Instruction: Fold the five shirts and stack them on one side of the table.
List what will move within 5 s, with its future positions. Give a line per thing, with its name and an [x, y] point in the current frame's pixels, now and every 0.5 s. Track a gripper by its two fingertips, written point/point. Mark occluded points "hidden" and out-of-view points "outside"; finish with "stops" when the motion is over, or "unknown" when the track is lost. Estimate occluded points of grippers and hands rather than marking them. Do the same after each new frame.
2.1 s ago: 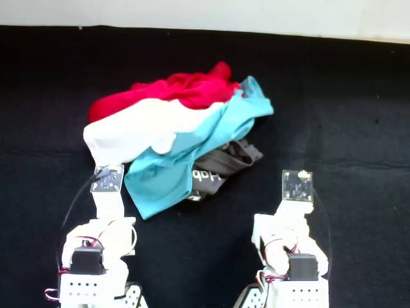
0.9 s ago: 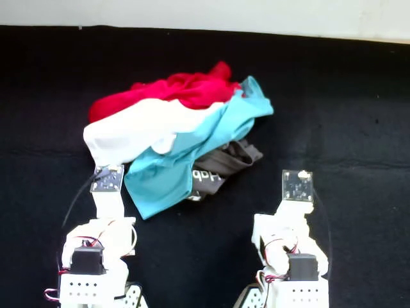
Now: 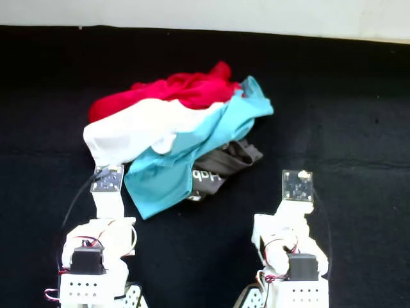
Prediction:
red shirt: [168, 96] [168, 96] [168, 96] [168, 96] [168, 96] [168, 96] [157, 86] [136, 74] [128, 77] stops
white shirt: [143, 131] [143, 131] [143, 131] [143, 131] [143, 131] [144, 131] [121, 114] [59, 96] [13, 114] [6, 126] [6, 126]
turquoise shirt: [193, 148] [193, 148] [193, 148] [193, 148] [193, 148] [193, 148] [162, 139] [79, 127] [21, 139] [16, 156] [16, 162]
gray shirt: [208, 164] [208, 164] [208, 164] [208, 164] [208, 164] [208, 163] [195, 158] [135, 160] [72, 177] [64, 183] [63, 184]
left gripper: [126, 228]/[119, 228] [126, 226]/[119, 226] [122, 212]/[116, 212] [110, 177]/[102, 178] [134, 168]/[114, 166] [188, 162]/[158, 155] [153, 139]/[137, 135] [88, 119]/[82, 120] outside outside outside
right gripper: [264, 225]/[270, 225] [264, 225]/[270, 225] [264, 225]/[270, 225] [264, 225]/[270, 225] [264, 225]/[270, 225] [264, 225]/[270, 225] [264, 225]/[270, 225] [264, 225]/[270, 225] [264, 208]/[271, 209] [269, 179]/[275, 180] [285, 163]/[291, 163]

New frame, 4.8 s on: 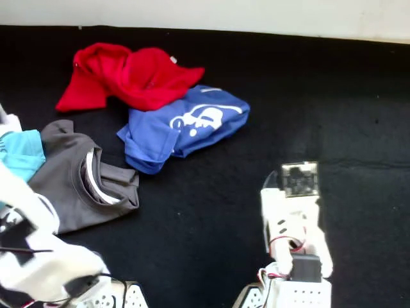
red shirt: [128, 77] [128, 77] [128, 77] [128, 78] [129, 83] [129, 83] [129, 83] [129, 83] [130, 83] [140, 84] [175, 95]
gray shirt: [63, 184] [63, 184] [63, 184] [63, 184] [61, 186] [61, 186] [61, 186] [48, 180] [31, 181] [31, 188] [31, 189]
royal blue shirt: [181, 125] [181, 125] [177, 125] [118, 135] [49, 172] [46, 178] [46, 178] [25, 174] [4, 167] [12, 157] [22, 176]
left gripper: outside [167, 151]/[137, 147] [130, 139]/[124, 138] [33, 117]/[28, 120] outside outside [97, 181]/[64, 180] [39, 178]/[24, 180] outside outside [12, 111]/[0, 123]
right gripper: [275, 171]/[281, 172] [299, 150]/[306, 151] [306, 144]/[313, 145] [297, 150]/[304, 150] [282, 158]/[289, 158] [243, 128]/[252, 126] [196, 109]/[213, 103] [178, 114]/[188, 109] [171, 113]/[176, 111] [200, 95]/[206, 93] [271, 72]/[277, 72]

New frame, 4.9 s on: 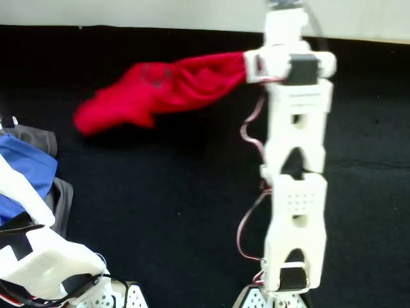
red shirt: [170, 90] [197, 115] [214, 129] [217, 130] [217, 130] [220, 109] [224, 83] [207, 71] [172, 82] [200, 103] [217, 116]
left gripper: [10, 110]/[0, 122] [19, 114]/[0, 127] [11, 124]/[0, 133] outside outside outside outside [107, 160]/[78, 159] [118, 160]/[89, 158] [165, 157]/[137, 151] [195, 151]/[169, 144]
right gripper: [264, 65]/[270, 65] [300, 97]/[305, 98] [257, 113]/[277, 111] [154, 152]/[171, 138] [133, 159]/[141, 150] [169, 107]/[176, 102] [214, 44]/[220, 41] [241, 6]/[247, 4] outside outside [255, 62]/[260, 60]

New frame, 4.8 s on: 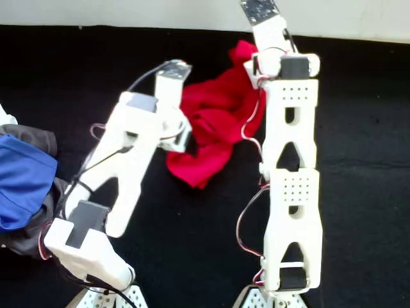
red shirt: [217, 116] [217, 117] [217, 118] [216, 118] [210, 116] [182, 115] [178, 130] [177, 136] [176, 139] stops
left gripper: [194, 155]/[167, 148] [197, 145]/[174, 138] [199, 136]/[182, 131] [194, 131]/[188, 130] [168, 112]/[162, 111] [112, 82]/[106, 80] [79, 112]/[73, 110] [69, 131]/[64, 130] [63, 145]/[58, 144] [58, 158]/[53, 157] [58, 158]/[53, 157]
right gripper: [255, 60]/[260, 58] [256, 64]/[261, 62] [256, 67]/[261, 65] [256, 67]/[261, 65] [256, 64]/[263, 62] [257, 49]/[271, 47] [257, 71]/[275, 70] [241, 93]/[260, 90] [223, 112]/[241, 105] [204, 132]/[222, 121] [209, 129]/[219, 123]

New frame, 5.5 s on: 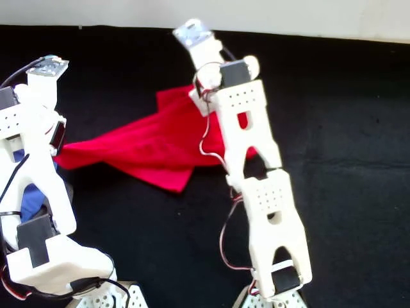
red shirt: [174, 139] [181, 144] [184, 153] [179, 154] stops
left gripper: [58, 158]/[53, 157] [87, 187]/[82, 185] [96, 218]/[91, 216] [99, 214]/[78, 204] [109, 218]/[79, 204] [108, 215]/[79, 202] [105, 213]/[82, 202] [87, 202]/[82, 199] [84, 197]/[79, 195] stops
right gripper: [211, 110]/[217, 108] [229, 168]/[234, 166] [237, 214]/[243, 210] [235, 213]/[251, 200] [234, 212]/[252, 199] [234, 212]/[252, 199] [234, 211]/[252, 199] [230, 211]/[249, 198] [221, 216]/[241, 204] stops

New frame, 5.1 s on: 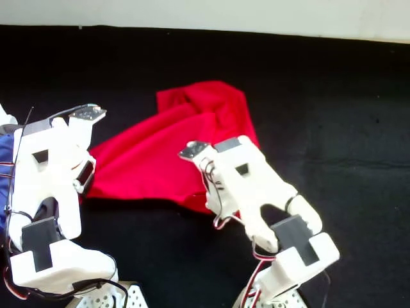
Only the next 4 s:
red shirt: [179, 155] [179, 155] [179, 157] [179, 156] [178, 132] [195, 124] [211, 116] [223, 139] [235, 163]
left gripper: [84, 196]/[79, 194] [84, 196]/[79, 194] [84, 196]/[79, 194] [83, 193]/[78, 191] [80, 151]/[75, 148] [77, 120]/[72, 117] [74, 89]/[69, 87] [71, 98]/[65, 96] [68, 108]/[62, 106]
right gripper: [220, 215]/[240, 203] [220, 212]/[238, 200] [222, 217]/[227, 213] [225, 209]/[231, 205] [277, 138]/[284, 136] [314, 94]/[322, 92] [351, 50]/[360, 49] [366, 84]/[375, 83] [380, 118]/[390, 118]

